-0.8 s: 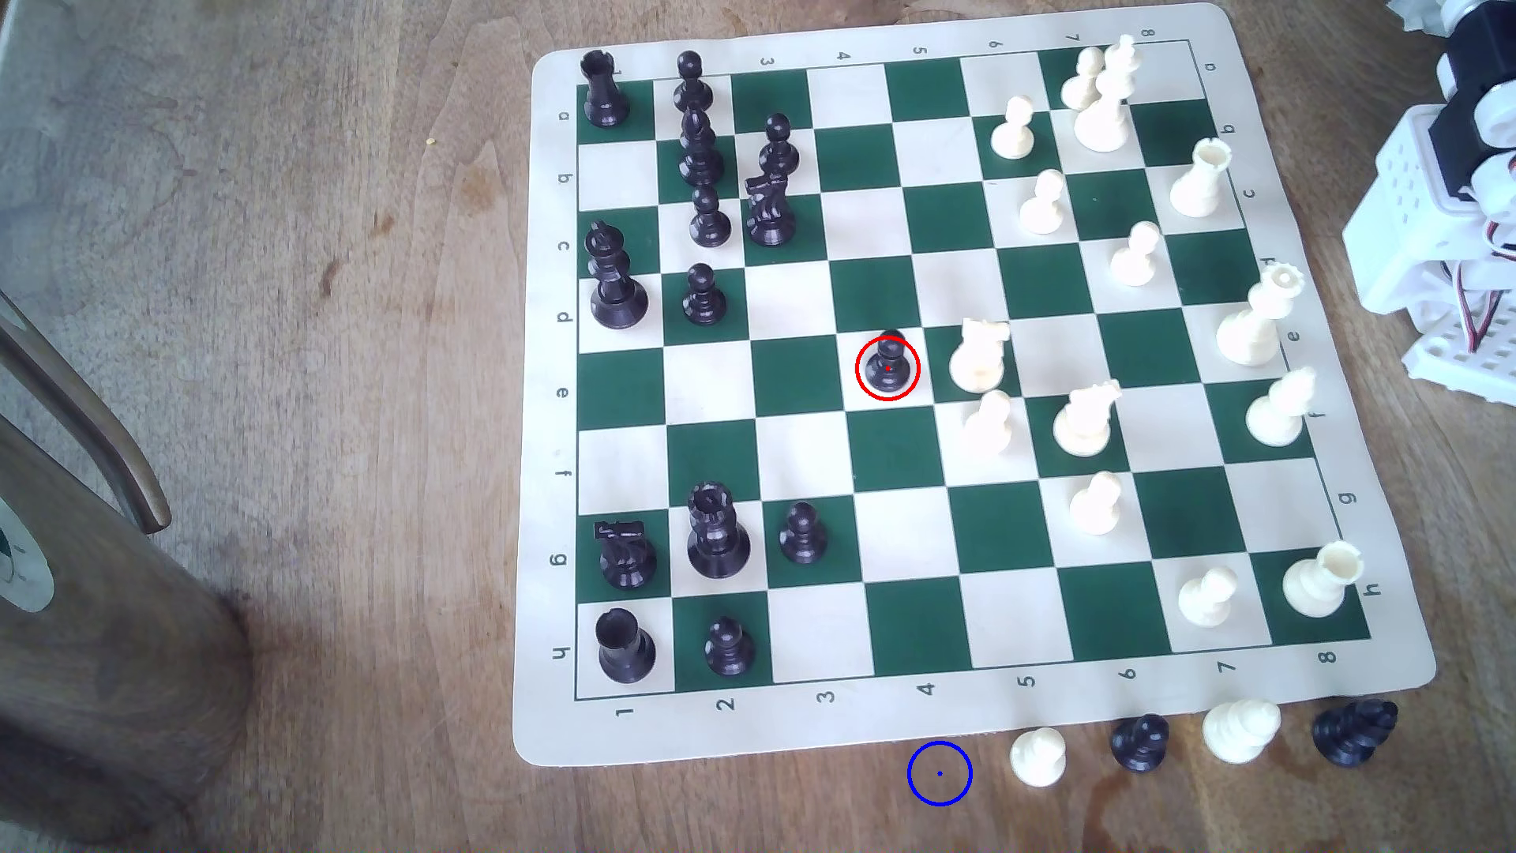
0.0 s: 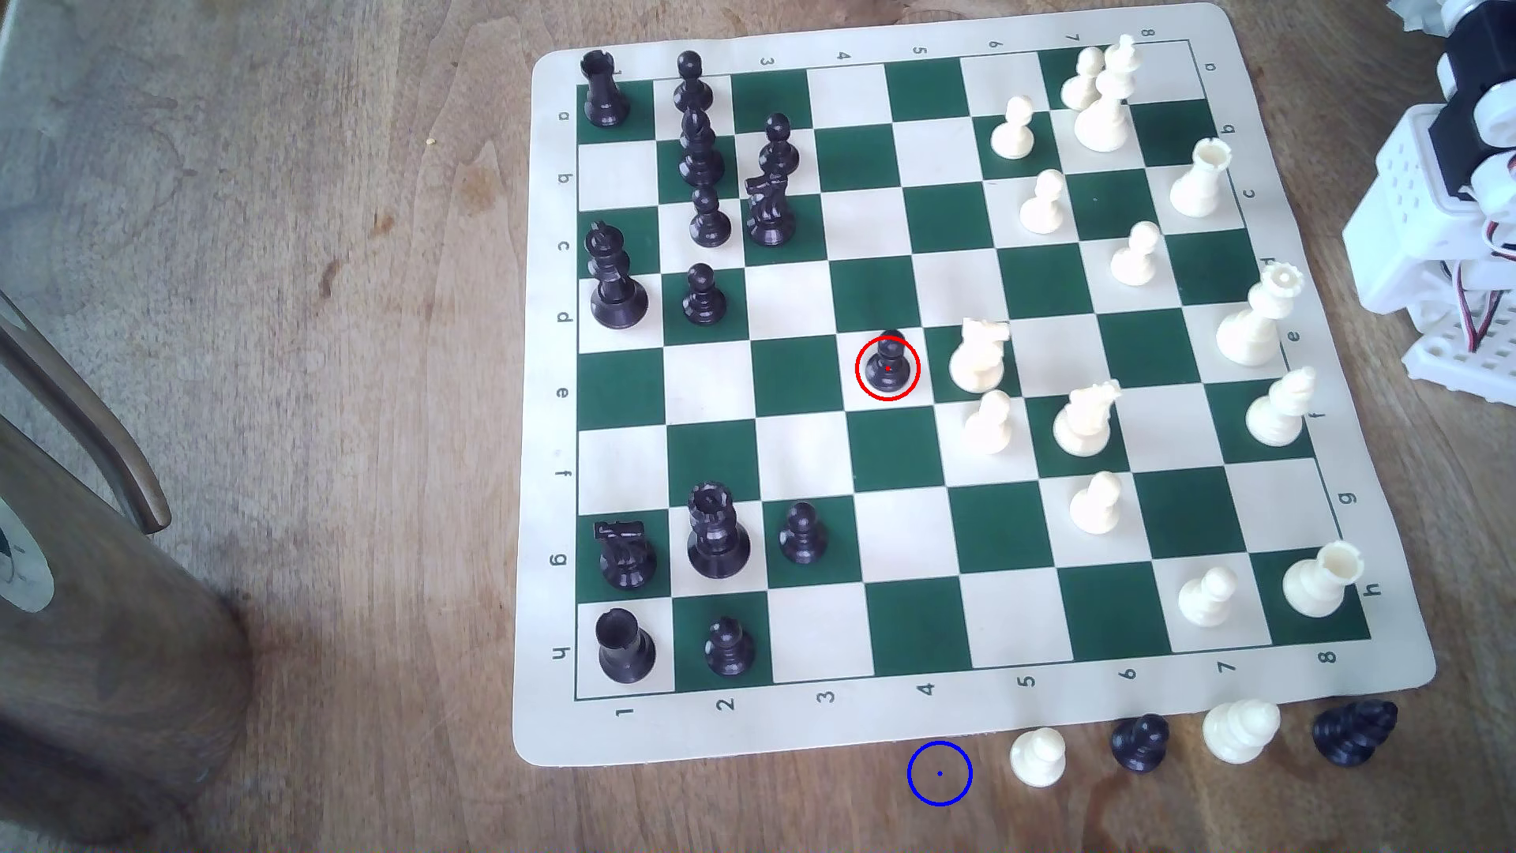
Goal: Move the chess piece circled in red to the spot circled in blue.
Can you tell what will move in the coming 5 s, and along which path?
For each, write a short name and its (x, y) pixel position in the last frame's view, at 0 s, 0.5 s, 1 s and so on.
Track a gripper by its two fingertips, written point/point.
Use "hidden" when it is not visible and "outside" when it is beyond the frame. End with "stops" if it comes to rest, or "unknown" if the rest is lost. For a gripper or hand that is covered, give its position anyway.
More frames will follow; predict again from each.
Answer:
black pawn: (886, 363) (886, 363) (886, 363) (886, 363) (886, 363) (886, 363) (886, 363) (886, 363) (891, 463) (900, 631) (913, 743)
gripper: outside outside (939, 139)/(938, 130) (864, 253)/(865, 227) (856, 320)/(855, 285) (884, 352)/(884, 319) (883, 371)/(882, 341) (871, 371)/(870, 352) (874, 358)/(874, 346) (914, 574)/(908, 558) (919, 788)/(910, 773)

